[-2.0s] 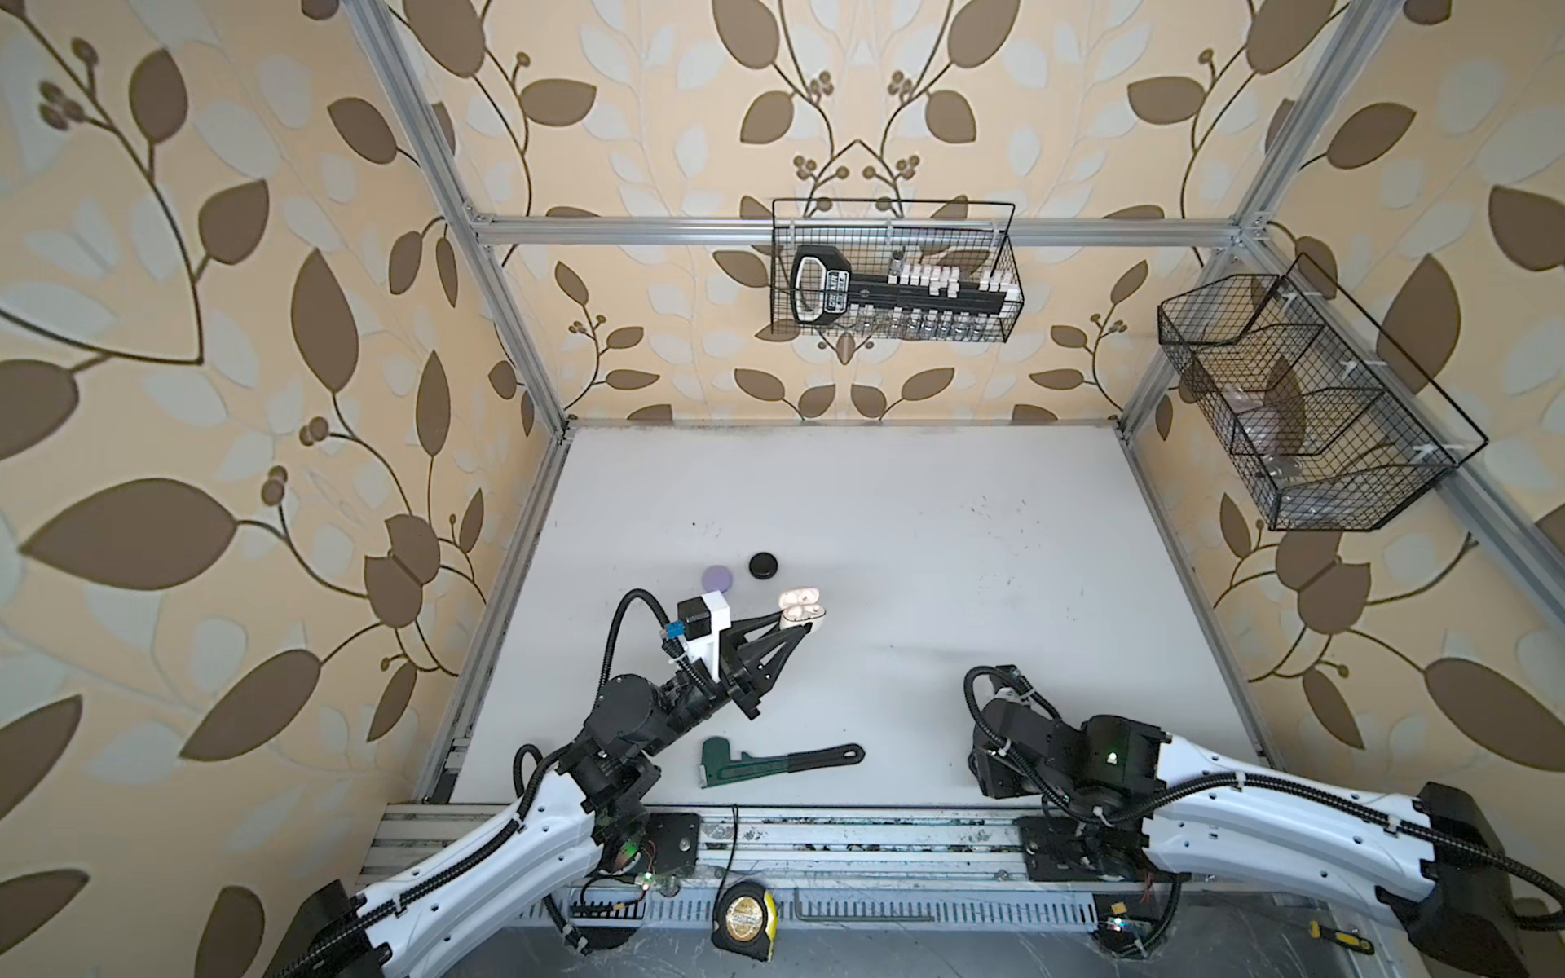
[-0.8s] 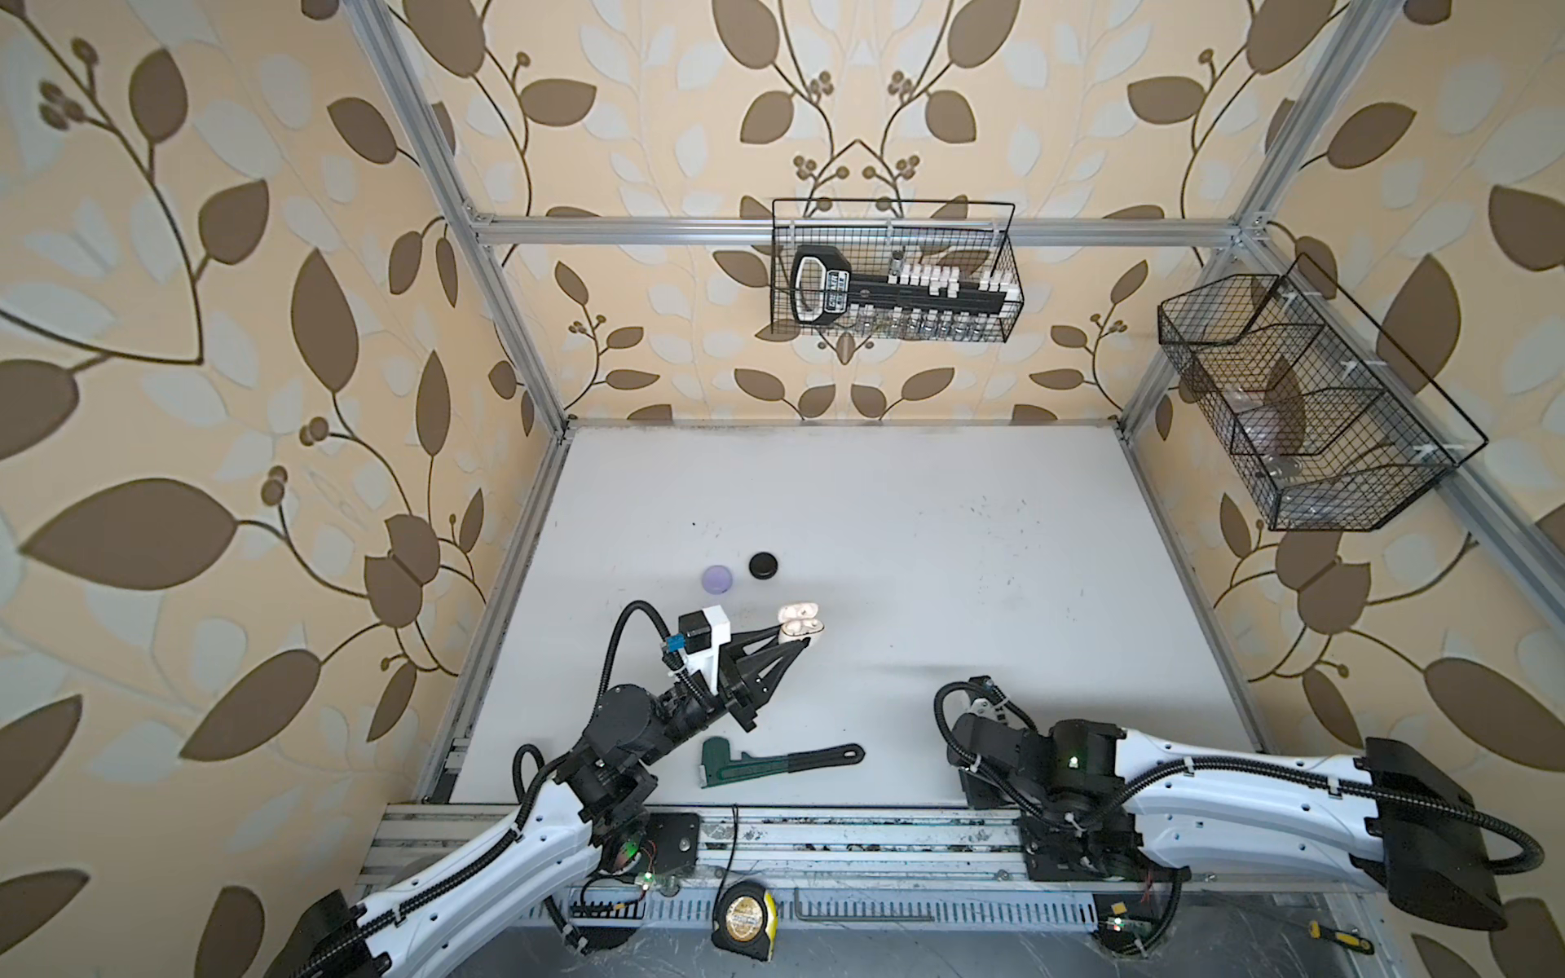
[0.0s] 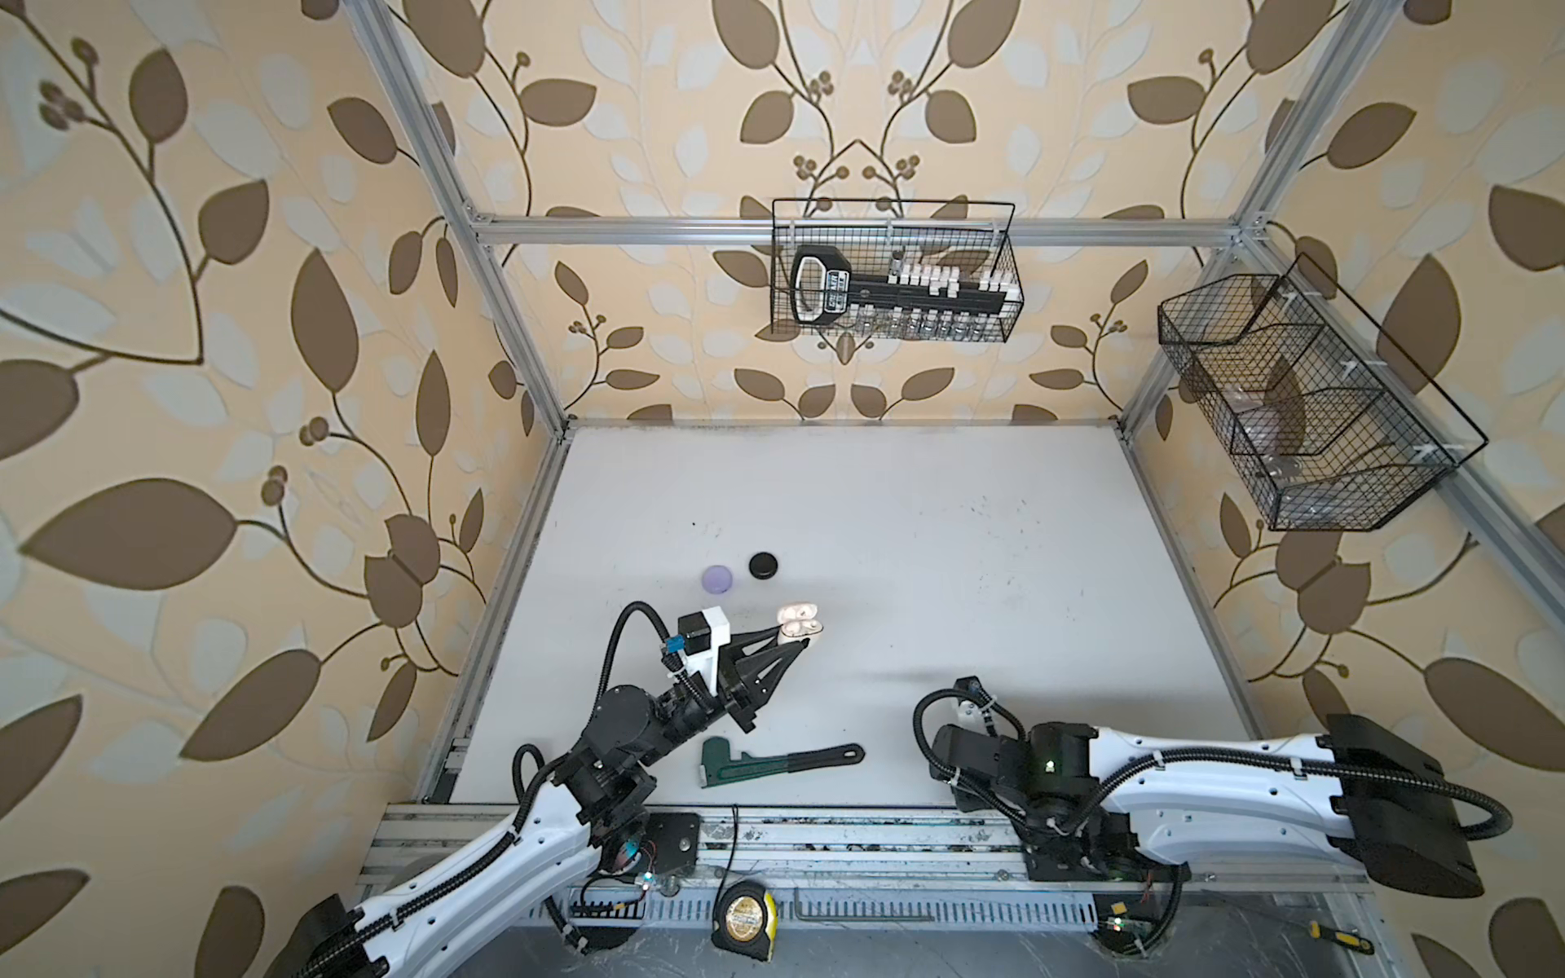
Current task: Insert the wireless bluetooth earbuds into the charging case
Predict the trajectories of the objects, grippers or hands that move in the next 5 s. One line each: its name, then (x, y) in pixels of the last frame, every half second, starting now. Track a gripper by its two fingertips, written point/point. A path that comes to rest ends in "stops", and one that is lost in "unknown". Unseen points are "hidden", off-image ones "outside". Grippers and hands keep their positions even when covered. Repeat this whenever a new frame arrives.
white earbud charging case: (800, 621) (805, 621) (817, 616) (811, 618) (807, 619) (806, 620) (807, 621) (807, 621) (811, 625) (829, 643) (831, 652)
white wireless earbud: hidden hidden hidden (824, 604) (821, 605) (818, 609) (816, 615) (814, 621) (818, 632) (834, 648) (834, 659)
robot's left gripper: (791, 631)/(799, 643) (797, 629)/(804, 641) (808, 626)/(814, 639) (805, 626)/(810, 640) (803, 627)/(809, 640) (801, 627)/(806, 641) (795, 625)/(800, 639) (794, 623)/(799, 637) (795, 624)/(801, 638) (818, 644)/(823, 659) (815, 654)/(820, 671)
robot's right gripper: (961, 772)/(971, 770) (896, 641)/(904, 640) (861, 596)/(868, 593) (827, 601)/(833, 597) (825, 605)/(831, 601) (823, 608)/(829, 604) (823, 615)/(829, 611) (825, 620)/(830, 617) (888, 608)/(894, 607) (934, 697)/(942, 696) (915, 685)/(945, 679)

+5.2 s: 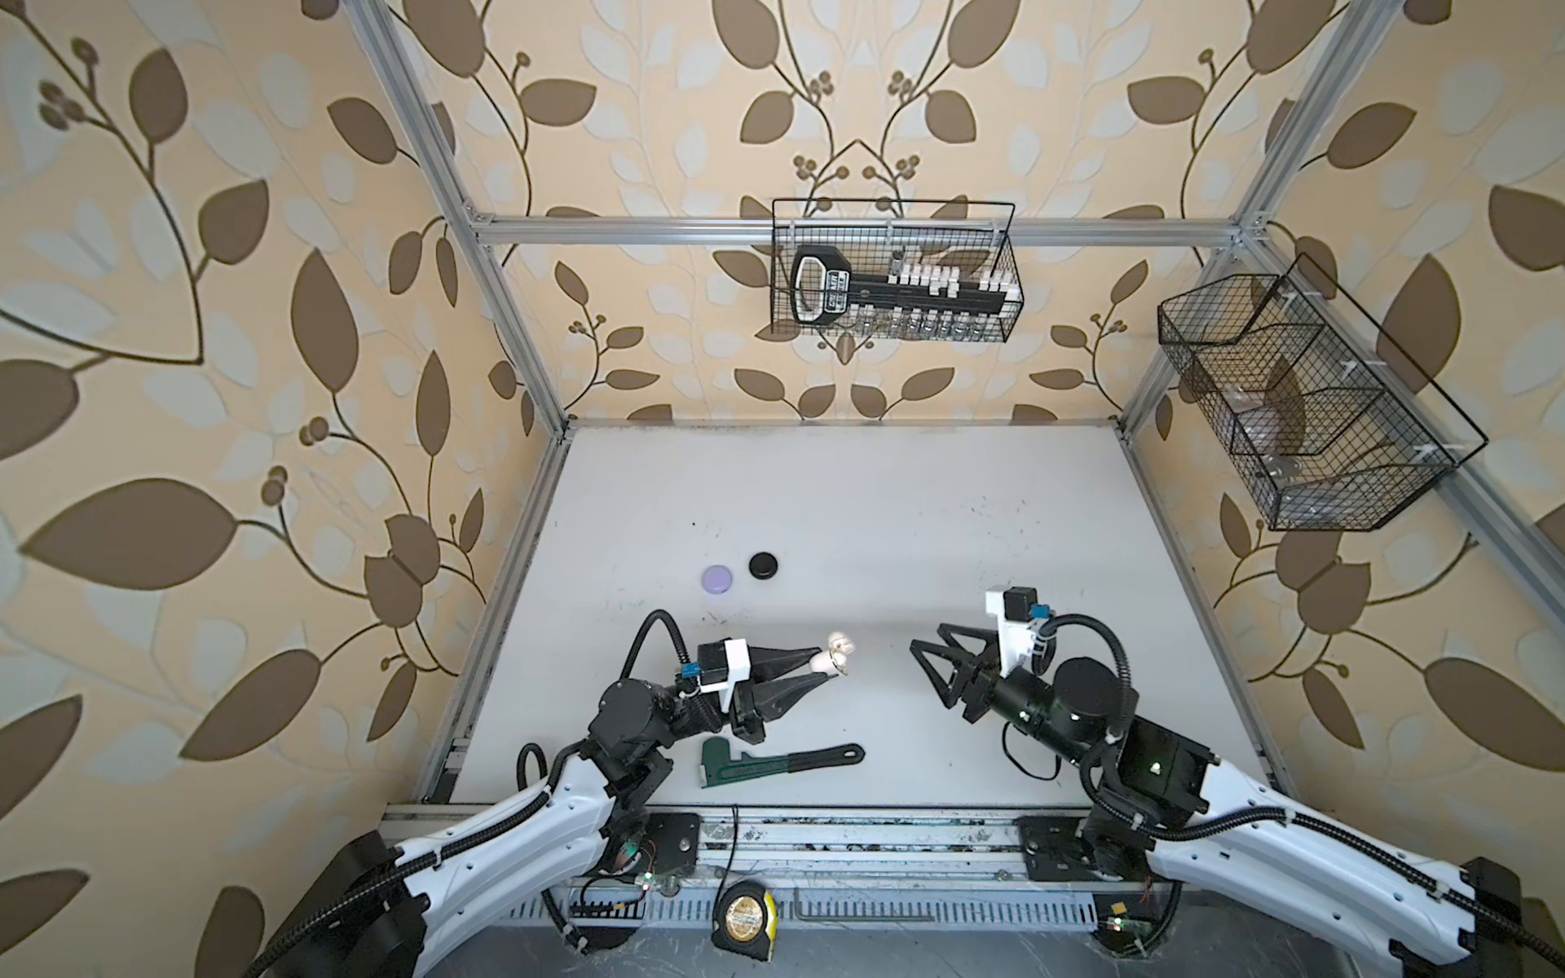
white earbud charging case: (834, 655) (838, 661) (841, 668) (840, 677) (839, 687) (841, 687) (851, 677) (846, 680) (840, 684) (835, 674) (819, 652)
white wireless earbud: (836, 663) (841, 669) (844, 676) (843, 685) (841, 697) (844, 697) hidden hidden (848, 696) (843, 686) (829, 659)
robot's left gripper: (821, 656)/(825, 672) (823, 662)/(826, 680) (828, 669)/(829, 687) (826, 673)/(827, 692) (829, 684)/(828, 704) (829, 681)/(829, 705) (830, 647)/(833, 719) (840, 657)/(846, 711) (843, 673)/(846, 719) (847, 695)/(847, 711) (821, 653)/(827, 667)
robot's right gripper: (912, 646)/(937, 632) (888, 654)/(903, 628) (879, 655)/(890, 628) (869, 686)/(874, 649) (851, 679)/(855, 650) (854, 677)/(855, 670) (866, 660)/(868, 654) (854, 673)/(855, 668) (848, 672)/(849, 668) (845, 676)/(849, 664) (911, 642)/(945, 615)

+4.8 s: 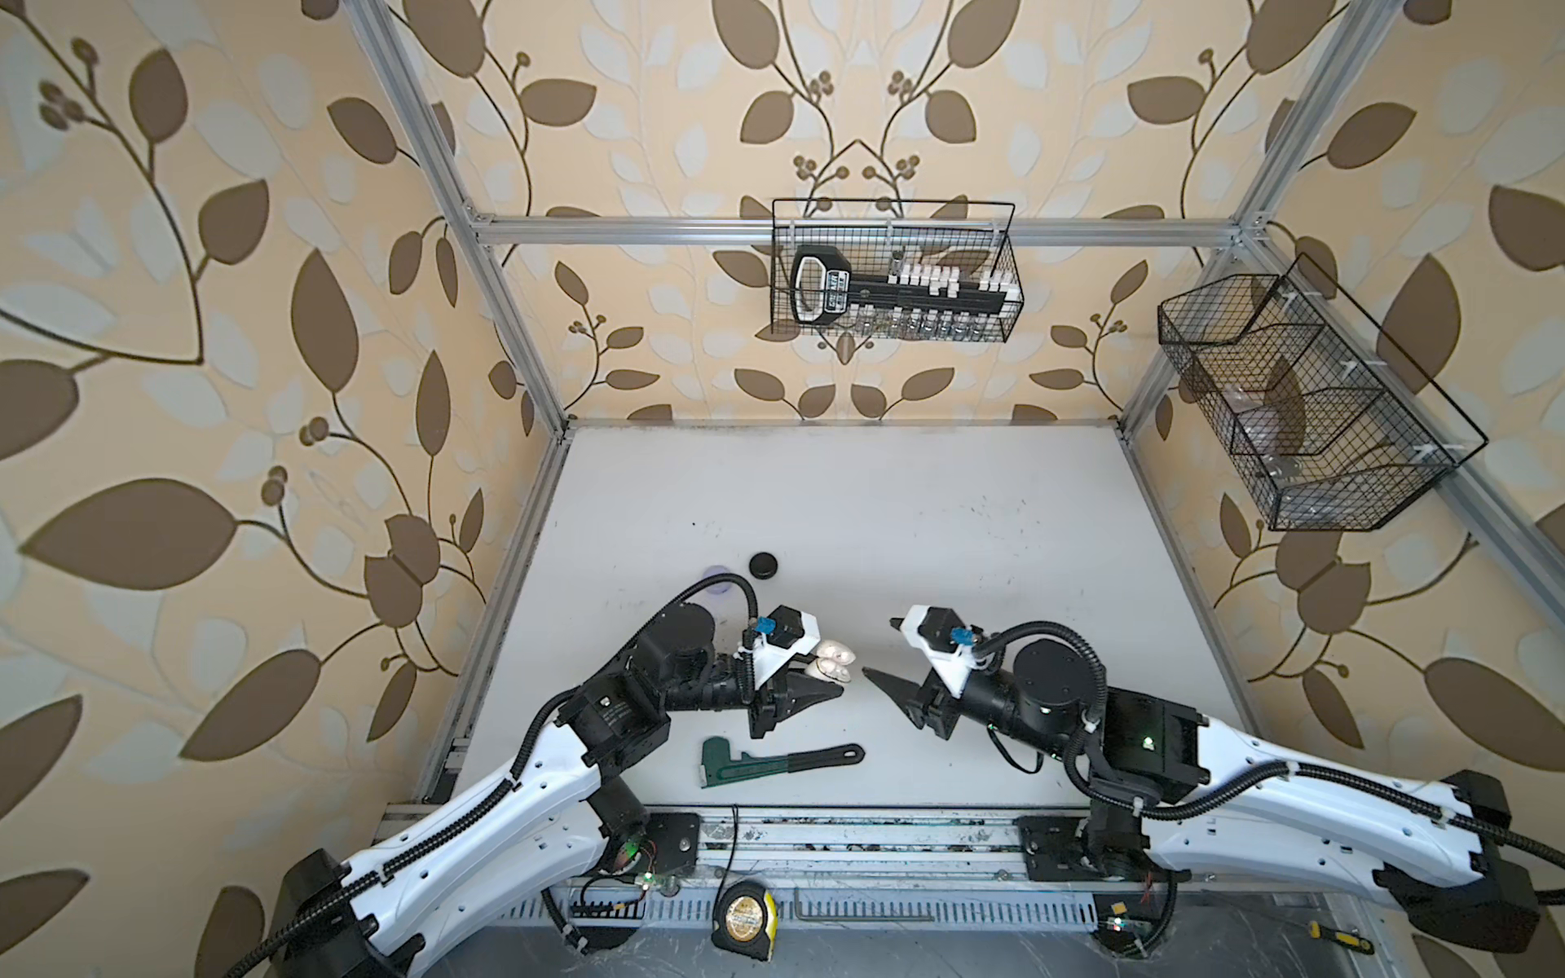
white earbud charging case: (829, 663) (808, 640) (804, 639) stops
white wireless earbud: (839, 672) (818, 645) (814, 644) (811, 646) (809, 648) (807, 648) (807, 648) (807, 648) (808, 646) stops
white wireless earbud: hidden hidden (943, 694) (922, 694) hidden hidden hidden hidden hidden hidden (856, 594)
robot's left gripper: (837, 671)/(841, 687) (816, 644)/(822, 658) (813, 642)/(819, 656) (811, 646)/(817, 660) (810, 645)/(816, 660) (807, 645)/(813, 660) (807, 646)/(813, 661) (807, 647)/(813, 662) (806, 647)/(813, 662) (809, 633)/(815, 648) (813, 629)/(818, 647)
robot's right gripper: (865, 670)/(890, 626) (948, 687)/(967, 684) (955, 694)/(959, 694) (923, 681)/(944, 681) (933, 707)/(960, 703) (911, 686)/(941, 679) (906, 674)/(928, 669) (906, 679)/(921, 675) (905, 677)/(913, 675) (896, 604)/(903, 602) (849, 602)/(856, 596)

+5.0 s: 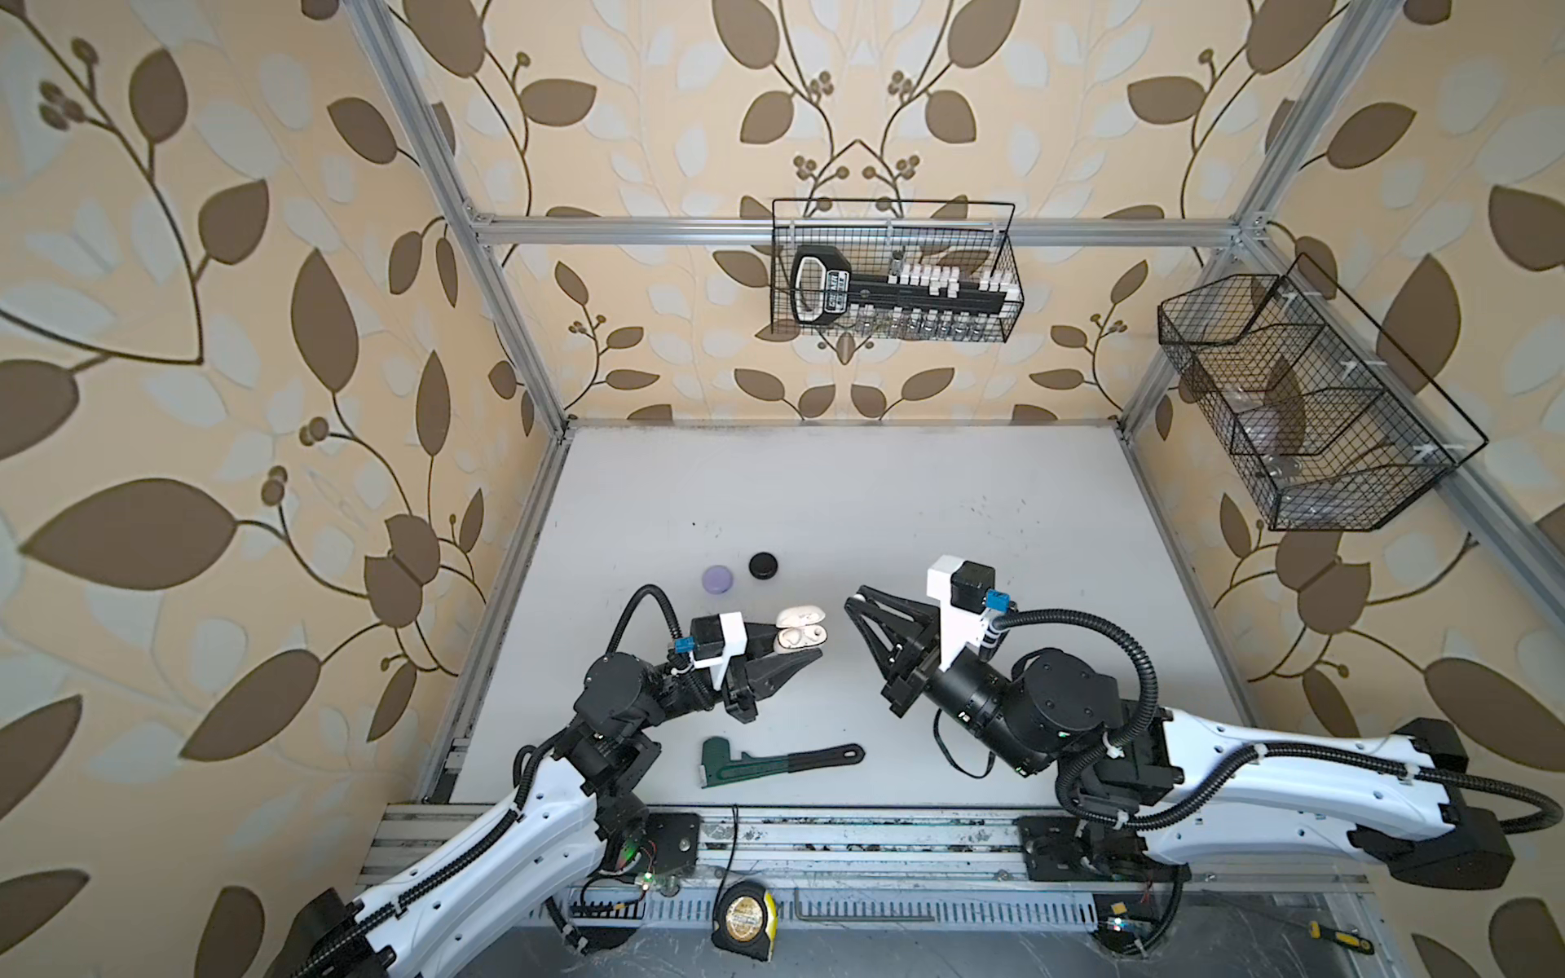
white wireless earbud: (856, 594) (812, 606) (807, 611) (805, 616) (807, 616) (809, 616) (809, 617) (805, 619) (793, 623) (772, 632) (787, 659)
robot's right gripper: (849, 602)/(856, 596) (805, 611)/(811, 605) (801, 618)/(807, 611) (800, 620)/(806, 613) (801, 619)/(807, 613) (804, 622)/(811, 616) (800, 624)/(807, 618) (801, 625)/(808, 620) (792, 626)/(800, 621) (790, 646)/(810, 629) (830, 580)/(847, 569)

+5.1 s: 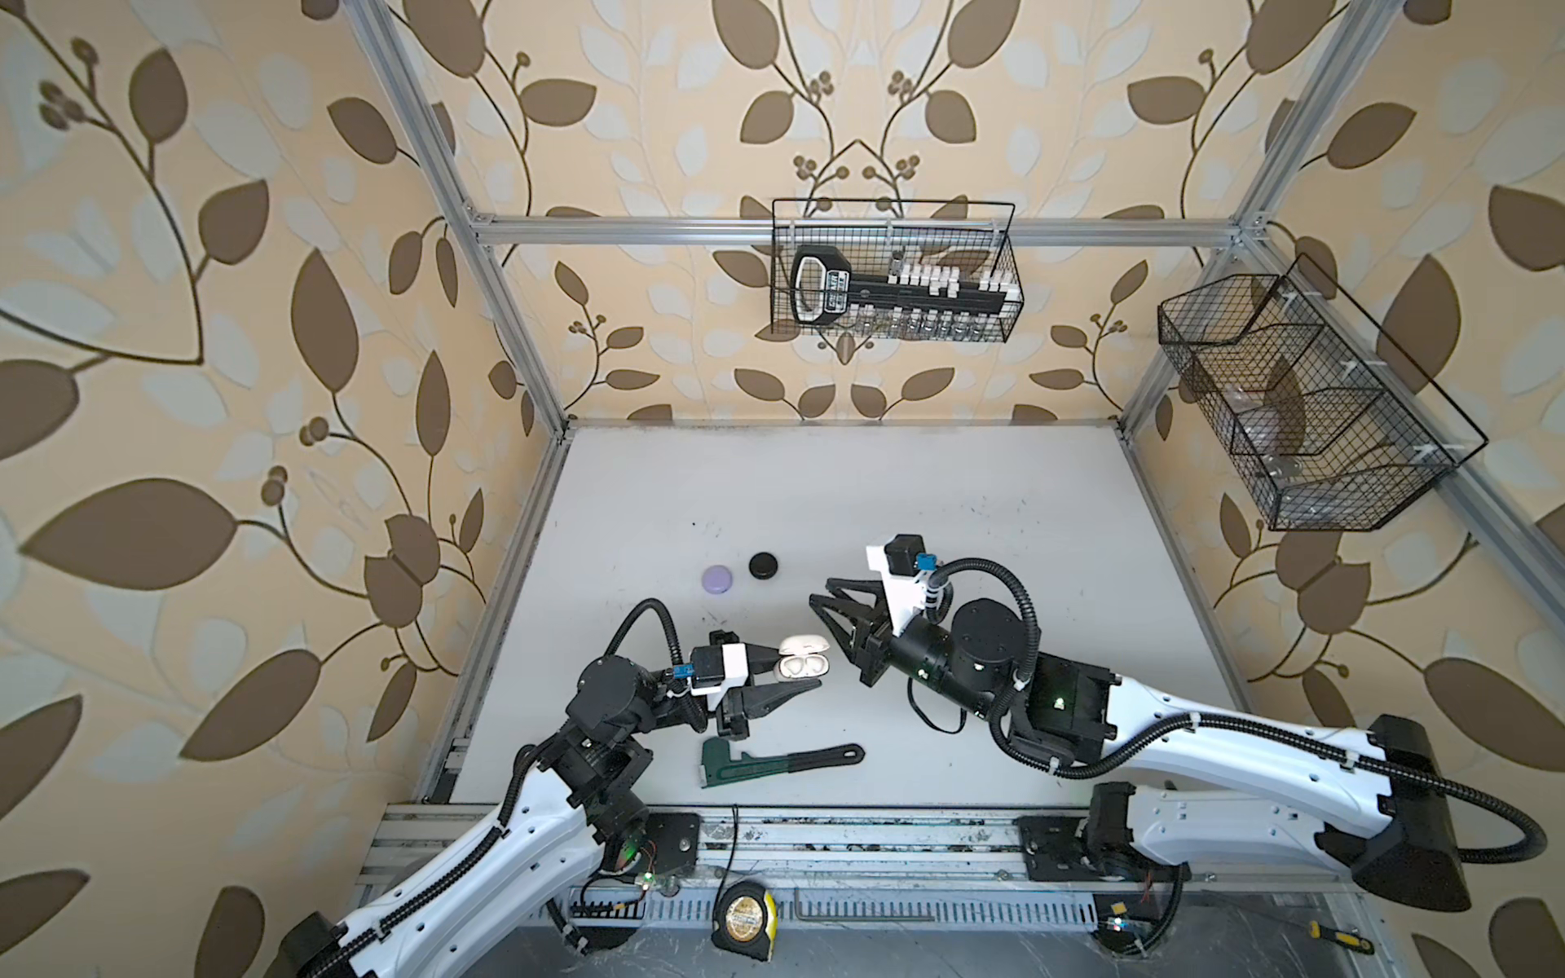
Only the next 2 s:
white earbud charging case: (802, 655) (816, 642) (826, 631) hidden (819, 645)
robot's left gripper: (816, 656)/(819, 675) (822, 640)/(826, 658) (834, 643)/(843, 646) (781, 613)/(831, 622) (596, 603)/(655, 587)
robot's right gripper: (812, 598)/(827, 585) (826, 619)/(839, 601) (1024, 537)/(1068, 544) (1054, 568)/(1098, 577) (1033, 568)/(1097, 577)

